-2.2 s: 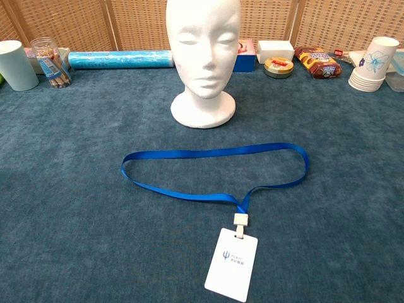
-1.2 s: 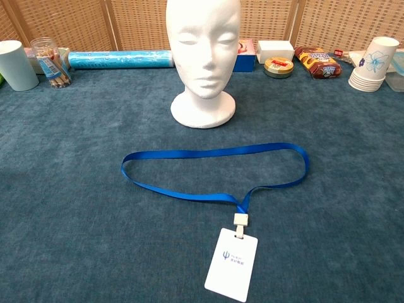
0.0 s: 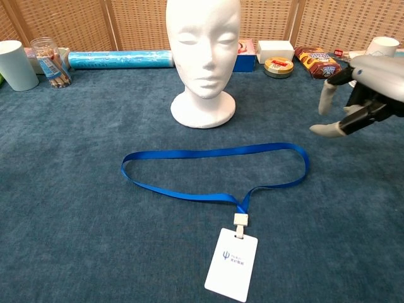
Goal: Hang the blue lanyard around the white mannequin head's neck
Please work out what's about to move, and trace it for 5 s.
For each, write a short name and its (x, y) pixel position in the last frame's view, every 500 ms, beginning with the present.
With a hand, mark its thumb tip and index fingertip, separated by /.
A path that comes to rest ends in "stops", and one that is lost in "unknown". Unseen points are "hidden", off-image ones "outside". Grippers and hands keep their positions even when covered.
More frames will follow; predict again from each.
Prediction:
left robot hand: outside outside outside outside outside outside outside outside outside (61, 134)/(58, 115) (97, 144)/(92, 130)
right robot hand: (311, 129)/(323, 113) (285, 144)/(298, 131) (279, 149)/(293, 137) (281, 148)/(295, 138) (284, 148)/(298, 141) (287, 148)/(300, 144) (296, 149)/(303, 146) (297, 148)/(300, 145) (294, 147)/(296, 143) (291, 148)/(293, 144) (294, 150)/(295, 145)

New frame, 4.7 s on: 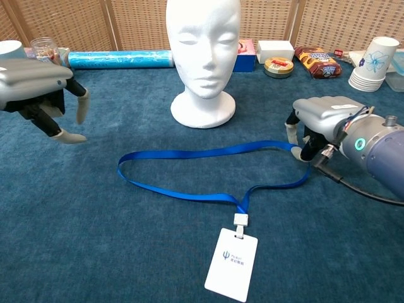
blue lanyard with white badge: (223, 215) (223, 216) (224, 216) (225, 217) (225, 217) (223, 217) (222, 216) (219, 211) (205, 179) (196, 122) (202, 59)
left robot hand: (85, 139)/(80, 122) (108, 148)/(103, 138) (127, 155)/(120, 149) (133, 160)/(124, 154) (134, 162)/(122, 157) (129, 162)/(118, 158) (127, 157)/(117, 155) (119, 145)/(110, 143) (94, 97)/(84, 96) outside outside
right robot hand: (293, 149)/(294, 145) (296, 150)/(297, 146) (299, 152)/(300, 148) (301, 154)/(302, 150) (303, 155)/(303, 151) (303, 154)/(303, 150) (304, 153)/(305, 149) (301, 146)/(302, 142) (291, 107)/(291, 100) outside outside

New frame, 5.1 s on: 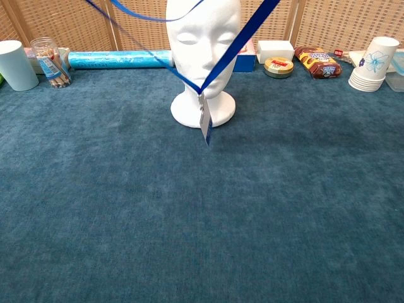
blue lanyard with white badge: (203, 52) (205, 45) (205, 40) (203, 37) (200, 32) (201, 34) (205, 33) (214, 70) (228, 110) (227, 114) (227, 114)
left robot hand: outside outside outside outside outside outside outside (111, 11)/(106, 4) (100, 6)/(97, 0) (72, 1)/(68, 0) outside

